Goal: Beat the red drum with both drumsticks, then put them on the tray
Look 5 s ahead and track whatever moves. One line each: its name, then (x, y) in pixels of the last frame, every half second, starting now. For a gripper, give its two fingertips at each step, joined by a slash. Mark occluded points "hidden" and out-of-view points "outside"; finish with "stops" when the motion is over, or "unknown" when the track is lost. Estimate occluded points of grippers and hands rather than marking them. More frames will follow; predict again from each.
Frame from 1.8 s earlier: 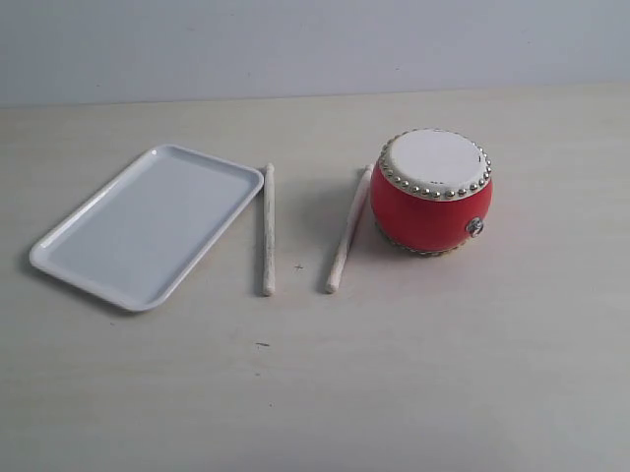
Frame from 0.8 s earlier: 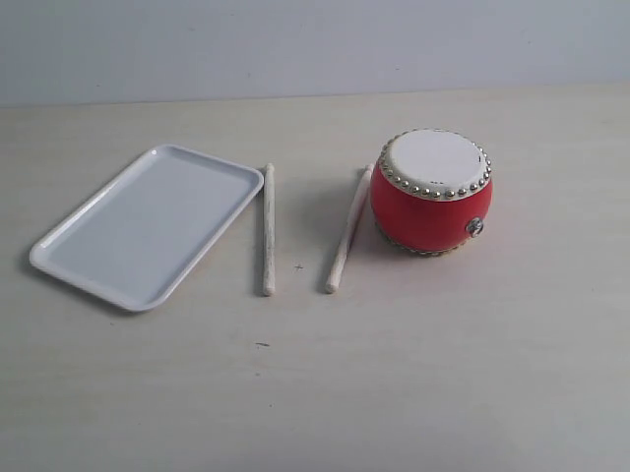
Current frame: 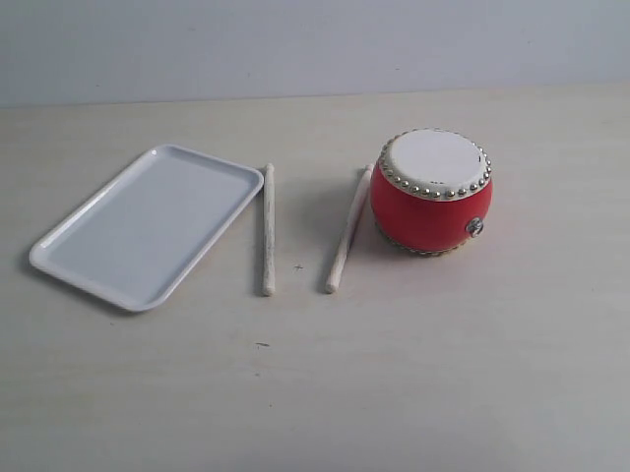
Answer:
white wooden drumstick: (269, 230) (269, 230) (269, 230) (269, 230) (269, 230) (269, 230) (269, 230) (269, 230) (269, 230) (275, 225) (251, 138)
robot's left gripper: outside outside outside (95, 201)/(95, 201) (242, 207)/(258, 205) (263, 231)/(280, 229) (247, 255)/(289, 251) (251, 261)/(288, 258) (249, 273)/(286, 270) (267, 274)/(282, 272) (255, 167)/(272, 167)

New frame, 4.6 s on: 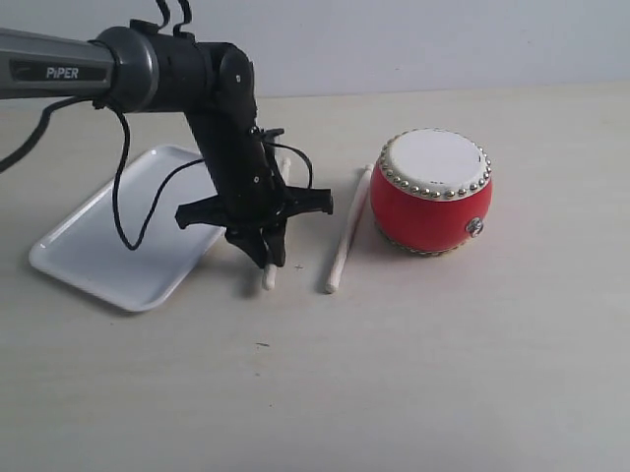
white wooden drumstick: (277, 224) (244, 116) (188, 131) (138, 185) (136, 187) (136, 191) (134, 199) (133, 207) (134, 207) (128, 207) (115, 210)
robot's left gripper: (267, 266)/(283, 265) (244, 141)/(262, 141) (148, 210)/(168, 213) (96, 269)/(116, 273) (95, 268)/(115, 273) (92, 274)/(111, 279) (94, 274)/(114, 279) (90, 286)/(110, 291) (90, 288)/(110, 293) (82, 284)/(102, 290) (67, 288)/(87, 295)
robot's right gripper: outside outside outside outside outside outside outside outside outside (586, 179)/(589, 180) (469, 267)/(472, 268)

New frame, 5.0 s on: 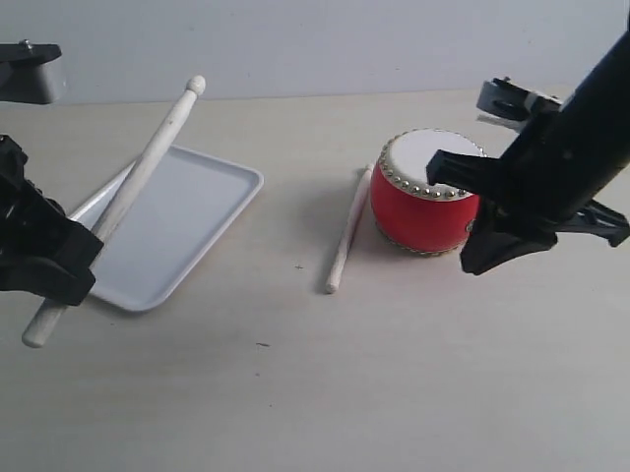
white wooden drumstick: (115, 210) (92, 206) (96, 199) (98, 197) (96, 201) (94, 203) (93, 206) (93, 206) (93, 206) (97, 205) (123, 205)
white wooden drumstick: (350, 229) (350, 229) (350, 229) (350, 229) (350, 229) (350, 229) (350, 229) (351, 229) (351, 230) (345, 173) (378, 109)
robot's left gripper: (67, 288)/(87, 295) (39, 279)/(59, 287) (43, 273)/(63, 281) (44, 270)/(64, 279) (42, 273)/(61, 282) (40, 275)/(60, 284) (37, 278)/(57, 287) (37, 278)/(57, 287) (38, 279)/(57, 288) (45, 275)/(65, 284) (51, 278)/(70, 286)
robot's right gripper: (469, 267)/(472, 268) (302, 155)/(304, 157) (332, 212)/(335, 214) (339, 235)/(342, 236) (323, 249)/(350, 257) (324, 258)/(354, 267) (325, 270)/(355, 280) (331, 269)/(360, 278) (339, 275)/(354, 280) (324, 235)/(340, 239) (342, 125)/(361, 124)

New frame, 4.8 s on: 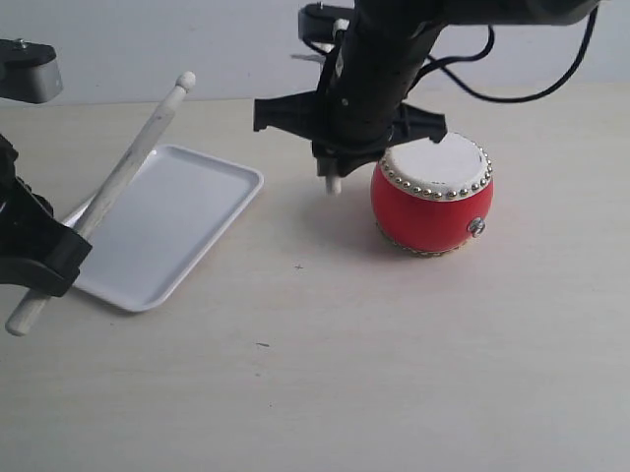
white wooden drumstick: (101, 204) (155, 208) (208, 212) (278, 226) (325, 237) (342, 214) (370, 187) (376, 189) (372, 169) (374, 196) (389, 181)
white wooden drumstick: (338, 108) (439, 109) (541, 110) (557, 202) (536, 242) (514, 236) (510, 252) (513, 226) (510, 223) (531, 184) (497, 212)
robot's left gripper: (49, 277)/(69, 286) (105, 294)/(124, 300) (164, 290)/(181, 295) (251, 285)/(267, 292) (289, 278)/(304, 285) (289, 255)/(304, 263) (315, 303)/(330, 310) (330, 298)/(345, 305) (345, 218)/(361, 224) (336, 309)/(351, 316) (360, 266)/(375, 273)
robot's right gripper: (324, 168)/(342, 169) (401, 96)/(422, 90) (598, 159)/(621, 150) outside (560, 318)/(579, 311) (526, 284)/(546, 278) (556, 283)/(577, 278) (545, 264)/(566, 261) (503, 359)/(521, 355) (549, 243)/(571, 241) (488, 292)/(507, 289)

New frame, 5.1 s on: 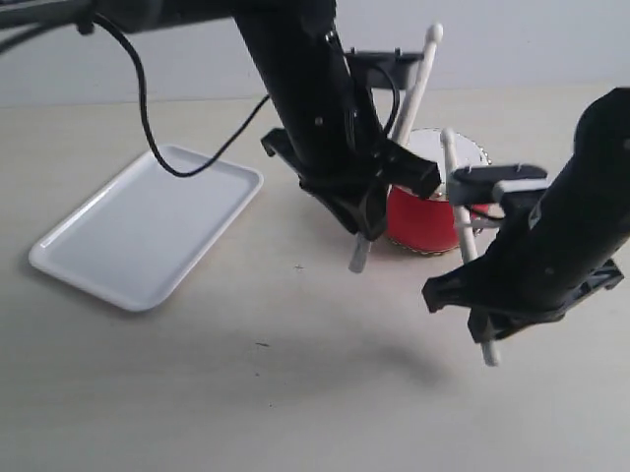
white wooden drumstick: (396, 148) (354, 96) (290, 102) (210, 147) (153, 174) (181, 174) (170, 195) (122, 196) (107, 186) (118, 178) (127, 189)
white wooden drumstick: (470, 248) (503, 137) (516, 96) (515, 103) (514, 108) (508, 114) (506, 115) (504, 116) (497, 122) (494, 129) (494, 130)
robot's left gripper: (364, 235)/(380, 241) (343, 151)/(362, 158) (206, 218)/(222, 225) (105, 224)/(120, 230) (114, 244)/(127, 251) (143, 225)/(155, 232) (155, 264)/(167, 269) (67, 247)/(80, 253) (78, 241)/(91, 246) (85, 235)/(97, 240) (97, 239)/(109, 243)
robot's right gripper: (477, 331)/(494, 328) (471, 247)/(491, 246) (486, 215)/(507, 215) (486, 219)/(506, 219) (486, 221)/(507, 221) (482, 229)/(502, 228) (482, 229)/(502, 228) (481, 230)/(501, 229) (475, 242)/(495, 241) (476, 248)/(496, 247) (476, 249)/(496, 248)

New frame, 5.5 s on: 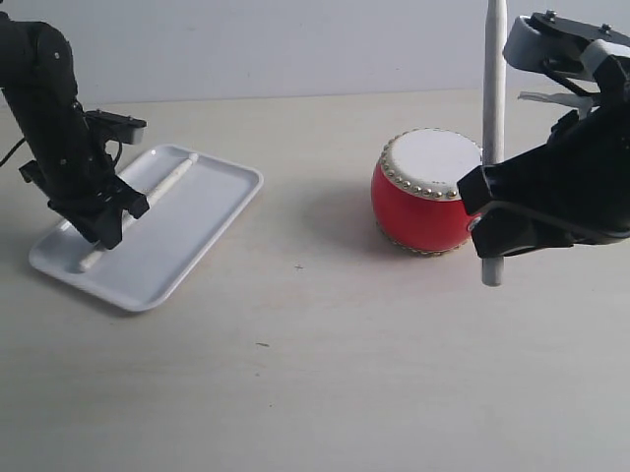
white wooden drumstick: (494, 129) (469, 122) (444, 116) (379, 137) (314, 157) (263, 170) (222, 177) (188, 212) (180, 204) stops
robot's left gripper: (98, 241)/(116, 247) (113, 228)/(147, 231) (237, 180)/(256, 159) (251, 216)/(263, 191) (228, 215)/(237, 197) (205, 247)/(211, 234) (204, 258)/(210, 245) (203, 246)/(209, 228) (203, 247)/(208, 225) (204, 246)/(208, 226) (205, 240)/(207, 228)
robot's right gripper: (476, 247)/(496, 246) (473, 240)/(493, 239) (421, 239)/(438, 237) (367, 286)/(382, 282) (290, 305)/(301, 304) (262, 287)/(272, 289) (191, 302)/(203, 305) (164, 352)/(178, 351) (151, 344)/(166, 343) (155, 334)/(170, 333) (155, 330)/(170, 329)

